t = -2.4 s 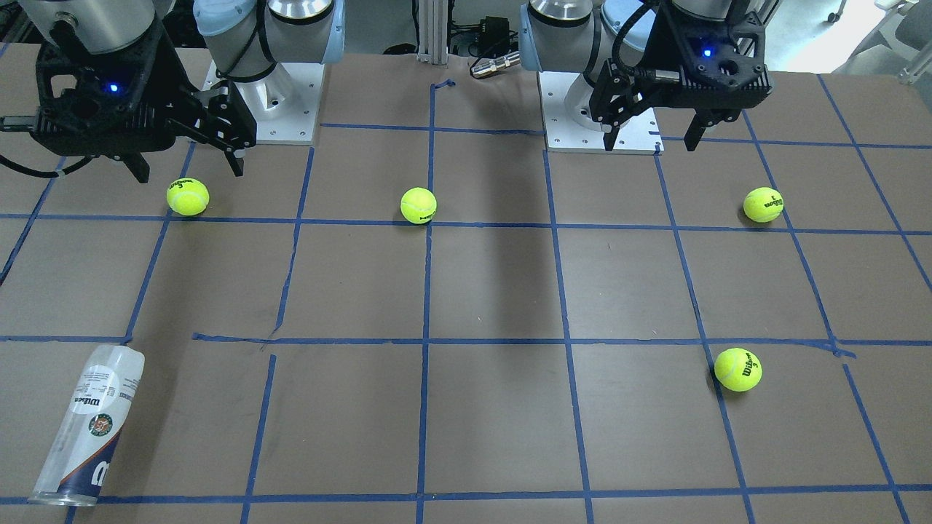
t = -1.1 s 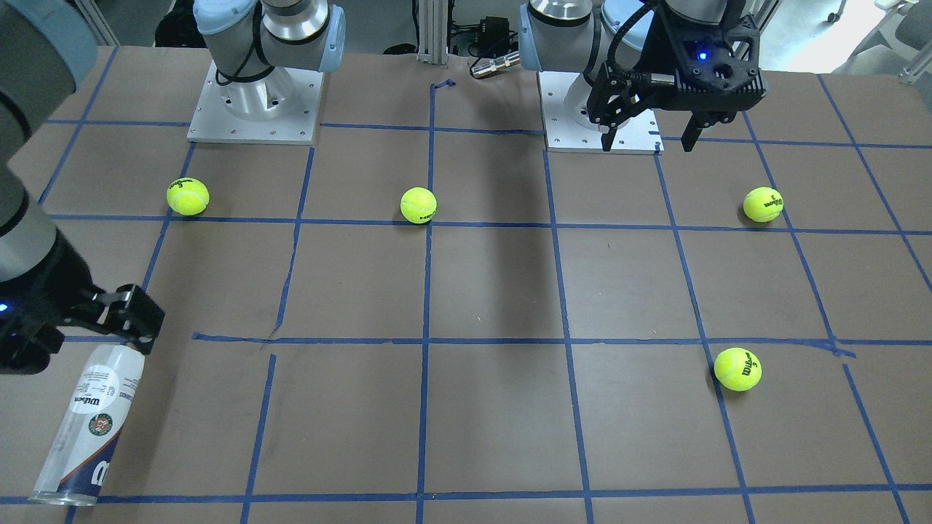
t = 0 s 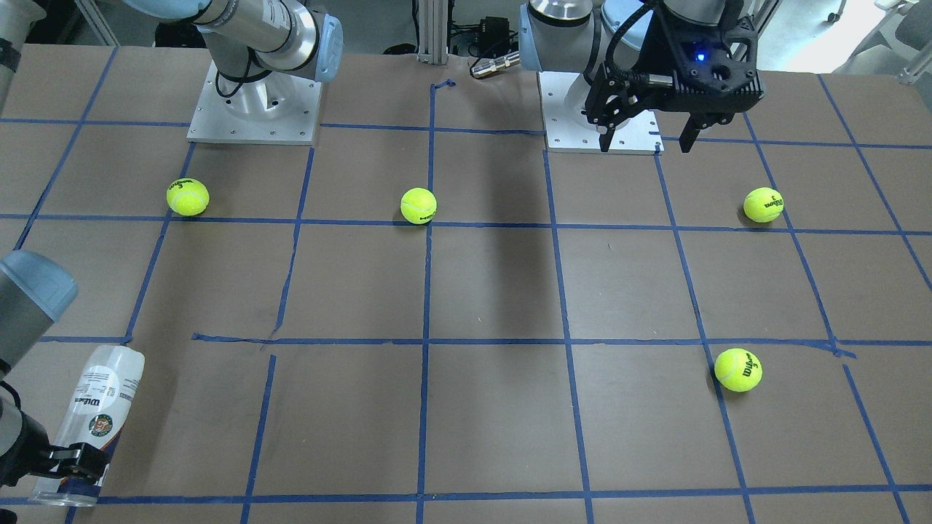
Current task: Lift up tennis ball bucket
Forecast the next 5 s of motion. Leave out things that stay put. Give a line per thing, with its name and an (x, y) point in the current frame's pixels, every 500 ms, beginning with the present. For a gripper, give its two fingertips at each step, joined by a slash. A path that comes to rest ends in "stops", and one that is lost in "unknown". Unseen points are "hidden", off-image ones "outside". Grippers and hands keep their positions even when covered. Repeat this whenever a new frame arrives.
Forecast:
clear tennis ball can with white label: (90, 424) (89, 424) (94, 423) (114, 421) (134, 419) (218, 407) (308, 393) (371, 377) (433, 361) (472, 352) (477, 356)
robot's right gripper: (94, 478)/(23, 479) (105, 482)/(36, 487) (101, 480)/(37, 484) (95, 480)/(46, 485) (149, 476)/(99, 488) (261, 455)/(212, 480) (370, 413)/(339, 451) (440, 378)/(431, 419) (497, 349)/(504, 385) (520, 330)/(531, 363) (519, 324)/(523, 371)

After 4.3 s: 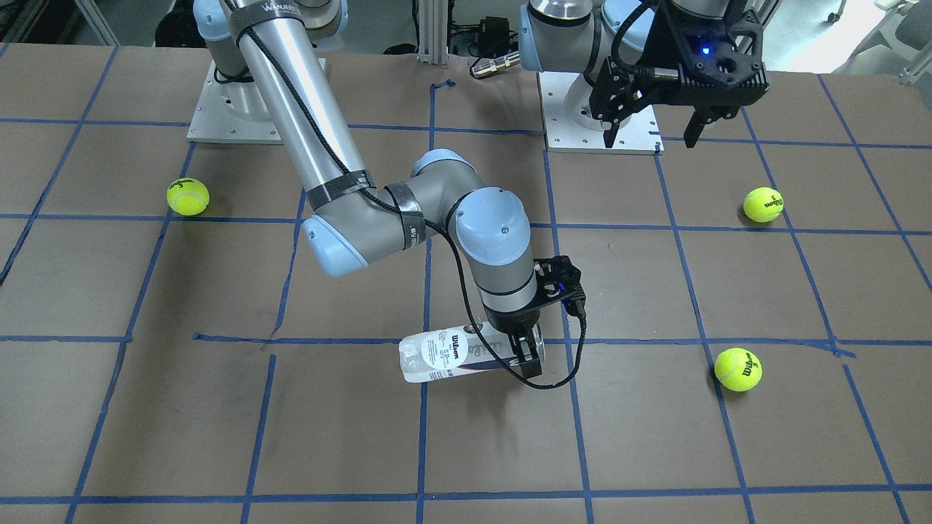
clear tennis ball can with white label: (470, 351) (475, 354) (478, 361) (480, 374) (483, 405) (486, 445) (486, 451) (486, 456) (486, 457) (482, 454) (473, 446)
robot's left gripper: (685, 146)/(611, 145) (684, 145)/(611, 145) (682, 146)/(609, 146) (691, 174)/(619, 171) (659, 267)/(596, 258) (607, 363)/(556, 356) (612, 449)/(573, 444) (581, 486)/(556, 484) (554, 469)/(537, 472) (546, 465)/(533, 471) (535, 462)/(530, 465)
robot's right gripper: (517, 334)/(527, 367) (520, 323)/(531, 369) (519, 328)/(519, 376) (498, 342)/(489, 393) (447, 349)/(414, 400) (372, 344)/(314, 387) (293, 349)/(217, 378) (277, 287)/(197, 304) (274, 227)/(194, 237) (248, 181)/(164, 191) (237, 167)/(151, 176)

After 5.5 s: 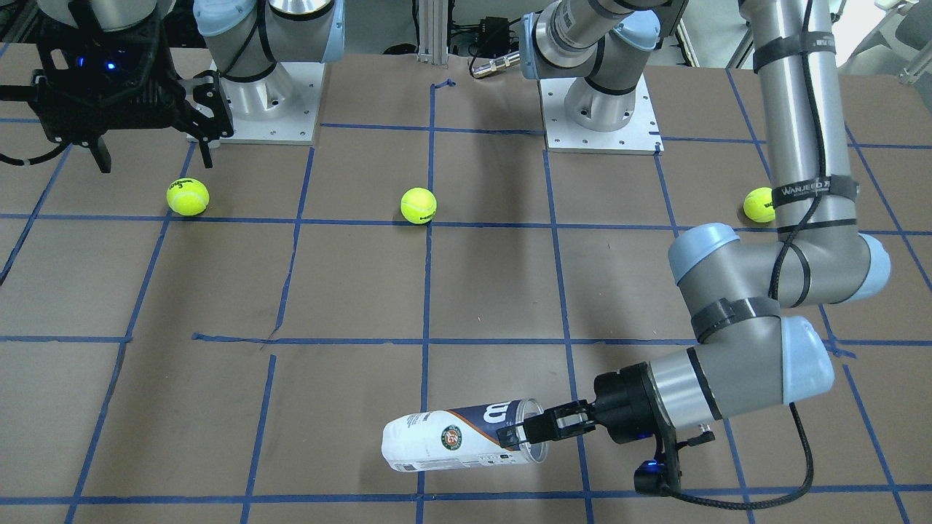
clear tennis ball can with white label: (465, 437) (491, 435) (505, 428) (518, 419) (531, 410) stops
robot's left gripper: (498, 439)/(498, 439) (491, 423)/(491, 423) (513, 405)/(513, 405) (506, 397)/(506, 397) (514, 379)/(484, 377) (564, 286)/(485, 280) (611, 154)/(538, 151) (628, 141)/(558, 137) (650, 143)/(580, 138) (663, 148)/(593, 143) (672, 151)/(600, 147)
robot's right gripper: (206, 163)/(112, 167) (214, 146)/(120, 151) (251, 154)/(164, 160) (254, 165)/(169, 168) stops

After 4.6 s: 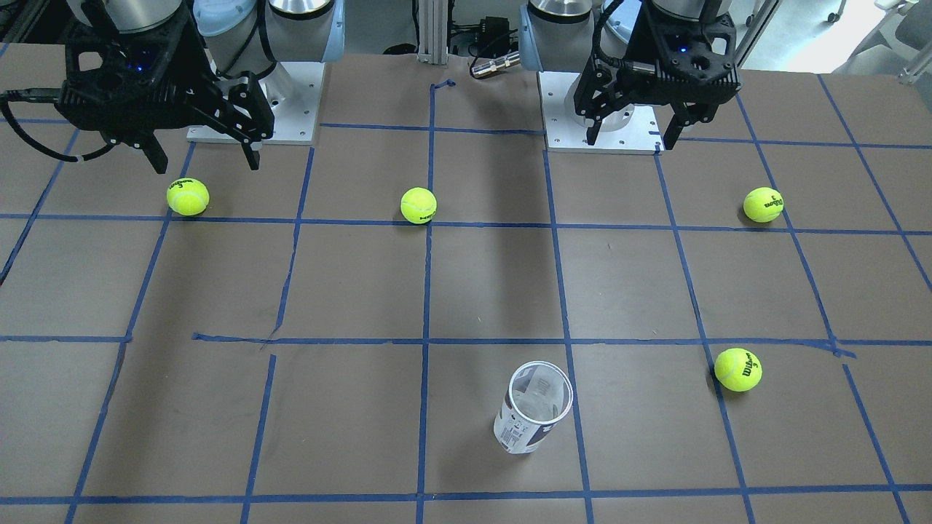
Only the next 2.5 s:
robot's left gripper: (664, 148)/(594, 143) (675, 154)/(604, 151) (687, 177)/(611, 173) (674, 170)/(600, 165) stops

